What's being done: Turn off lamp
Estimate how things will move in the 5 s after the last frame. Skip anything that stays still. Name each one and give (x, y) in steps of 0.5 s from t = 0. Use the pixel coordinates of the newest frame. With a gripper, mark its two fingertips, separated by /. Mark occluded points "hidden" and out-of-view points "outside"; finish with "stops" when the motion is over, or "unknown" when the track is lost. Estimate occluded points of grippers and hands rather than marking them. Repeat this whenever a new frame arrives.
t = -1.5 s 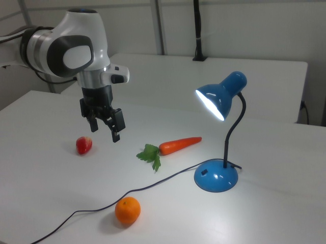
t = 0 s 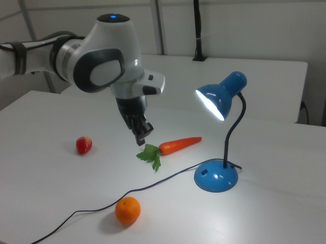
gripper: (142, 144)/(141, 143) (166, 150)/(166, 149) (187, 163)/(187, 163) (195, 172)/(195, 172) (202, 167)/(202, 167) (204, 167)/(204, 167) (203, 171)/(203, 171) (202, 173)/(202, 173) (198, 174)/(198, 173) (164, 160)/(162, 158) (124, 150)/(108, 139)

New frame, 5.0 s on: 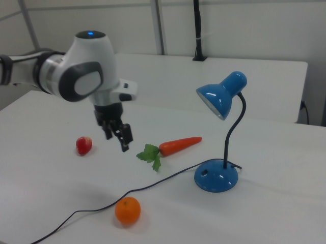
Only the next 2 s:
gripper: (125, 150)/(111, 139) (103, 136)/(80, 128) (109, 128)/(86, 120) stops

